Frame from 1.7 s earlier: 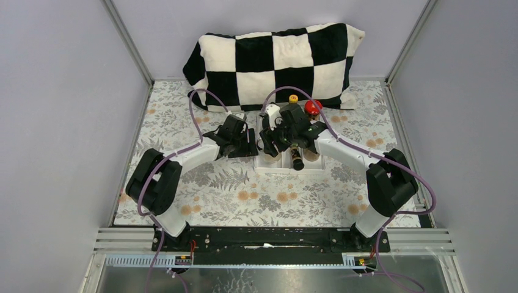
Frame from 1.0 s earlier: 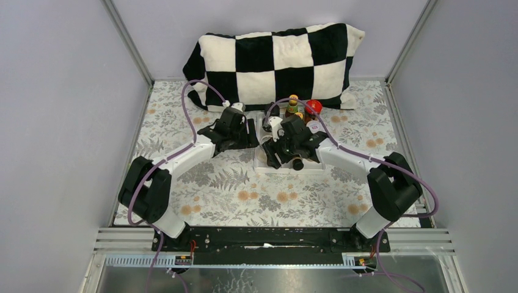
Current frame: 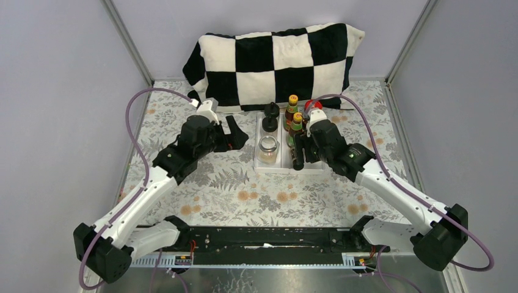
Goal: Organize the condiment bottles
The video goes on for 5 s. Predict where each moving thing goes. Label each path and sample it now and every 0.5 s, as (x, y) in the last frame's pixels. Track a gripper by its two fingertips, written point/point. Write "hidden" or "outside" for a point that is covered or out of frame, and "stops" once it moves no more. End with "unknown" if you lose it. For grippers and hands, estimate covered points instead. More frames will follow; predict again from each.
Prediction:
robot's left gripper: (227, 138)/(248, 136) (222, 142)/(243, 139) (222, 145)/(243, 143) (222, 147)/(243, 145) stops
robot's right gripper: (294, 153)/(312, 148) (299, 155)/(317, 152) (295, 159)/(311, 157) (290, 164)/(305, 162) (290, 166)/(303, 164) (292, 166)/(301, 164) (291, 163)/(303, 161) (287, 163)/(304, 160) (286, 163)/(301, 160) (288, 162)/(298, 160) (286, 154)/(296, 151)

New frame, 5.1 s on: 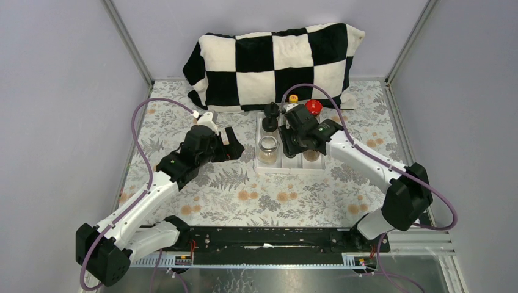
small black-capped spice bottle: (291, 151) (288, 157) (286, 161) (287, 161) hidden hidden hidden hidden hidden hidden hidden
robot's right gripper: (284, 151)/(294, 148) (286, 159)/(294, 156) (287, 154)/(296, 151) (283, 169)/(295, 158) (284, 166)/(297, 155) (279, 167)/(291, 155) (276, 167)/(288, 155) (278, 165)/(287, 154) (280, 160)/(290, 151) (283, 155)/(293, 147) (290, 149)/(301, 141)

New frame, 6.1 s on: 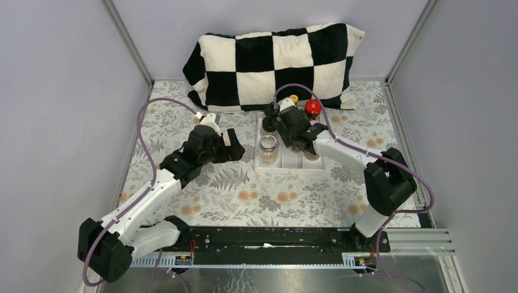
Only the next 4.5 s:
robot's left gripper: (223, 152)/(244, 150) (224, 152)/(244, 150) (224, 152)/(244, 150) (224, 152)/(244, 150) (224, 152)/(245, 150) (224, 153)/(245, 151) (224, 153)/(245, 151) (222, 138)/(243, 136) (195, 143)/(215, 146) (195, 146)/(217, 148)
robot's right gripper: (290, 137)/(304, 130) (289, 137)/(303, 131) (293, 136)/(304, 131) (292, 137)/(302, 133) (292, 140)/(302, 136) (288, 144)/(298, 139) (286, 145)/(300, 138) (290, 133)/(313, 124) (319, 152)/(344, 146) (321, 150)/(347, 146)

